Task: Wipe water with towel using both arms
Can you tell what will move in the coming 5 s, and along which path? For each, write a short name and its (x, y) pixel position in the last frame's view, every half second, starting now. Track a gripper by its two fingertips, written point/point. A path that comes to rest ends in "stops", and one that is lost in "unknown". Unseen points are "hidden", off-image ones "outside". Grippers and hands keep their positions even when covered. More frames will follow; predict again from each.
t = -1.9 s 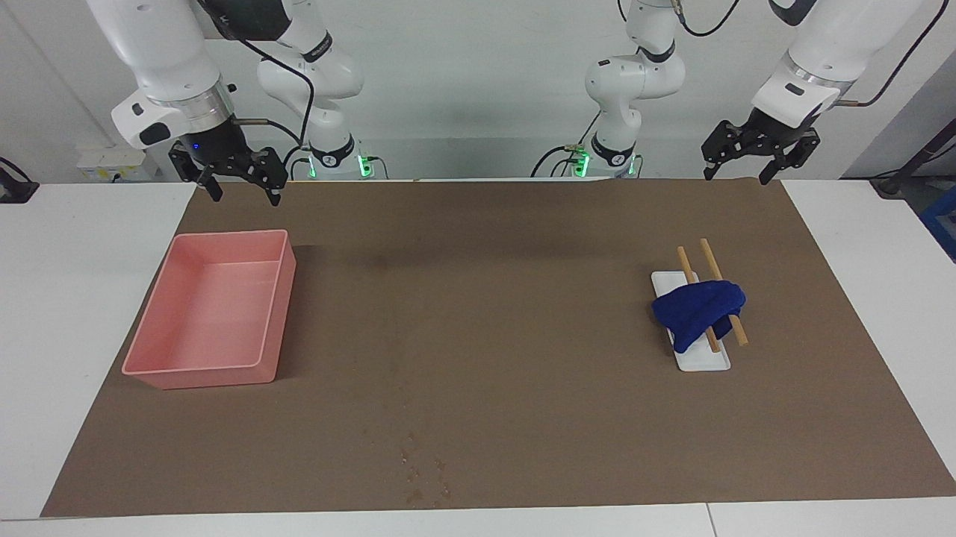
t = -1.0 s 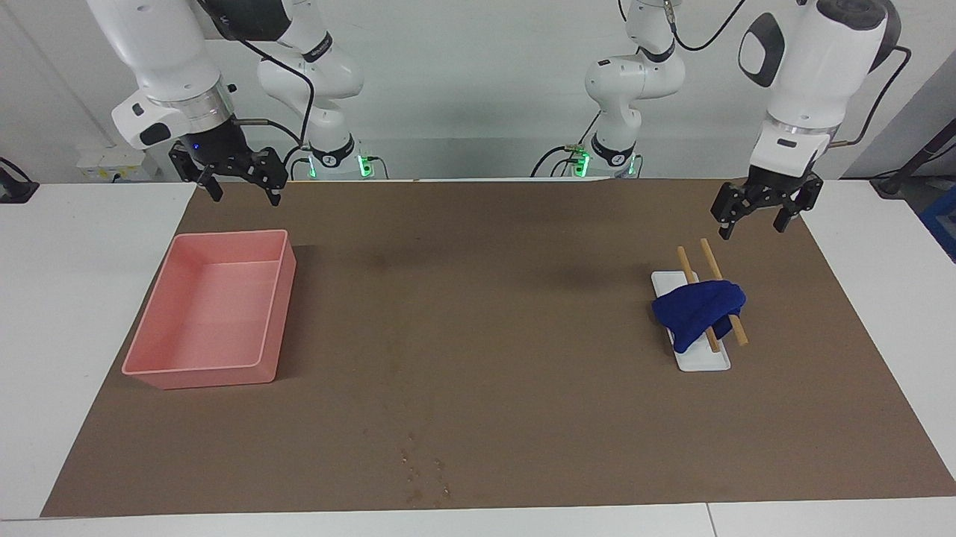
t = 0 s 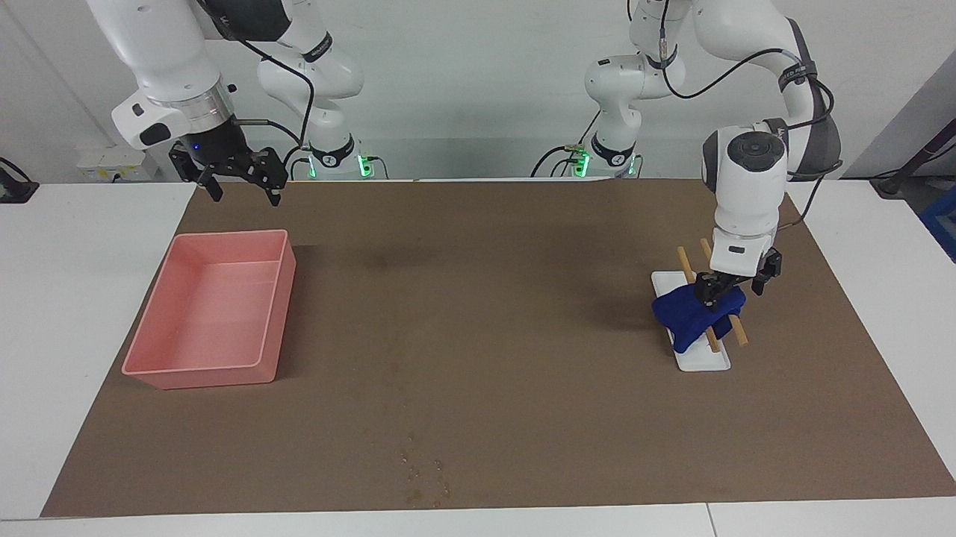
blue towel: (698, 312) (698, 312) (698, 312) (698, 312) (700, 312) (706, 305) (676, 289) (591, 261) (508, 238) (476, 234) (461, 232)
robot's left gripper: (716, 311)/(758, 294) (709, 312)/(748, 296) (716, 311)/(744, 300) (723, 311)/(743, 302) (727, 309)/(743, 302) (742, 298)/(752, 293) (707, 282)/(713, 276) (621, 251)/(624, 245) (538, 225)/(538, 218) (506, 215)/(503, 208) (479, 206)/(477, 199)
robot's right gripper: (220, 197)/(274, 201) (221, 197)/(275, 201) (221, 197)/(275, 201) (222, 197)/(275, 201) (222, 197)/(276, 202) (222, 196)/(276, 201) (224, 196)/(277, 201) (306, 195)/(347, 206) (413, 202)/(434, 223) (454, 201)/(462, 230) (463, 215)/(466, 233)

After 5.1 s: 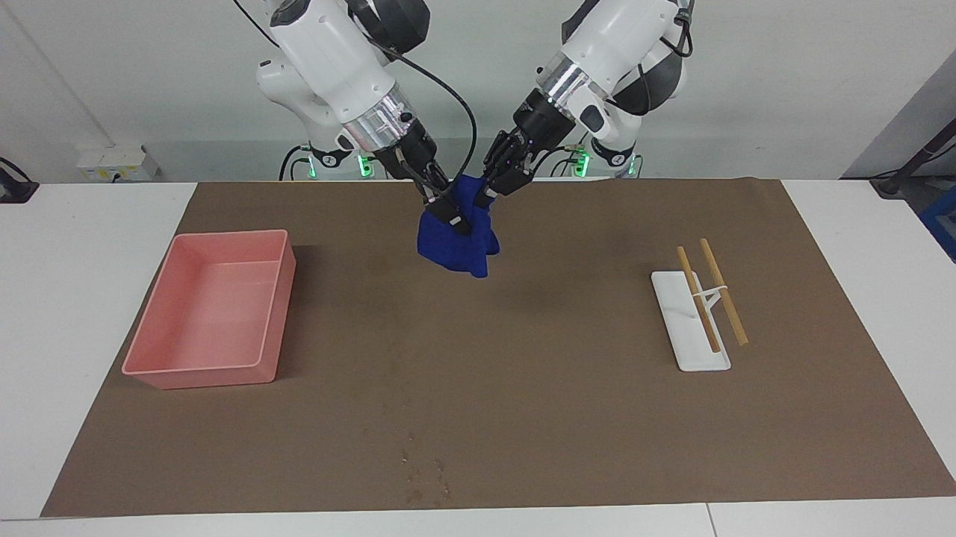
blue towel: (457, 231) (454, 232) (410, 275) (392, 354) (385, 362) (392, 328) (386, 286) (374, 257) (365, 234) (370, 231) (373, 245)
robot's left gripper: (477, 205)/(475, 198) (485, 210)/(481, 192) (530, 227)/(548, 210) (635, 228)/(674, 218) (725, 192)/(776, 192) (715, 180)/(768, 183) (703, 181)/(756, 185) (708, 180)/(761, 184) stops
robot's right gripper: (462, 220)/(465, 231) (460, 225)/(462, 230) (410, 271)/(414, 275) (395, 356)/(400, 358) (387, 359)/(392, 362) (389, 316)/(394, 319) (378, 270)/(383, 274) (359, 235)/(364, 239) (360, 217)/(365, 221) (368, 217)/(374, 221) (379, 242)/(384, 245)

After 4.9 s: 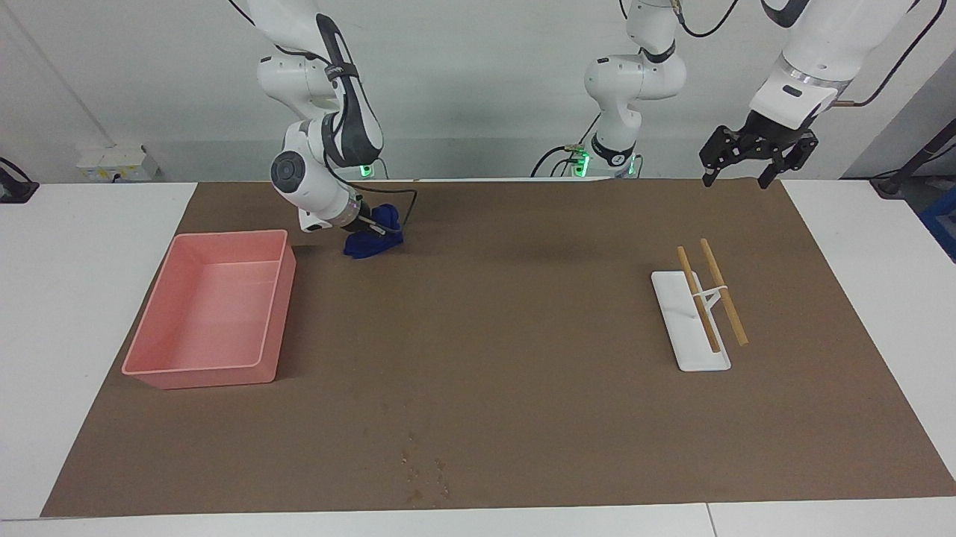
blue towel: (373, 234) (373, 270) (356, 270) (280, 246) (224, 269) (218, 285) (225, 288) stops
robot's right gripper: (379, 234)/(385, 237) (378, 267)/(384, 270) (358, 264)/(364, 266) (278, 233)/(284, 234) (219, 263)/(226, 263) (215, 282)/(221, 283) (220, 276)/(238, 283) (201, 258)/(229, 268) (193, 230)/(234, 237) (217, 217)/(269, 223) (219, 205)/(272, 214)

